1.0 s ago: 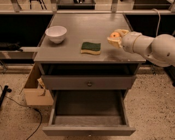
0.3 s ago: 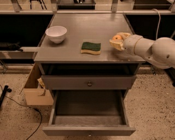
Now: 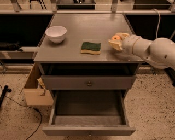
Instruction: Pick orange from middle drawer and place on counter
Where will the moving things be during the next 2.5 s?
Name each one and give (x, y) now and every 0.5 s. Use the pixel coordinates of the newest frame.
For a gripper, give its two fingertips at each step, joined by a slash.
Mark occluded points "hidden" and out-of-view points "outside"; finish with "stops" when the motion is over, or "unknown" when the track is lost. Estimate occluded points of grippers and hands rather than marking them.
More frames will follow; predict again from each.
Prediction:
orange: (116, 40) (116, 44) (117, 46) (118, 47) stops
robot gripper: (109, 41)/(117, 34) (109, 45)/(117, 38) (110, 46)/(118, 41) (110, 48)/(119, 42) (110, 48)/(119, 42) (109, 51)/(119, 44)

